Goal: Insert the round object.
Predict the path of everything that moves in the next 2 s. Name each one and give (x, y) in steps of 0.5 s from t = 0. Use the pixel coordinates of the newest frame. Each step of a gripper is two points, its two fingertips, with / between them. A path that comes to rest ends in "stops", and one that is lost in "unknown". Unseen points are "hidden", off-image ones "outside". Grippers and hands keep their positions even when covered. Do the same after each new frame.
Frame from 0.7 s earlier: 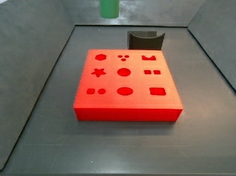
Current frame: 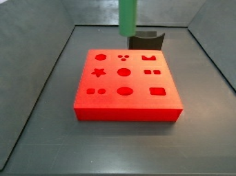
green cylindrical peg: (128, 8) (126, 18) (125, 36) (123, 46) (124, 52)
robot gripper: outside (117, 10)/(137, 10) (116, 31)/(135, 32) (114, 42)/(132, 43) (116, 48)/(133, 49)

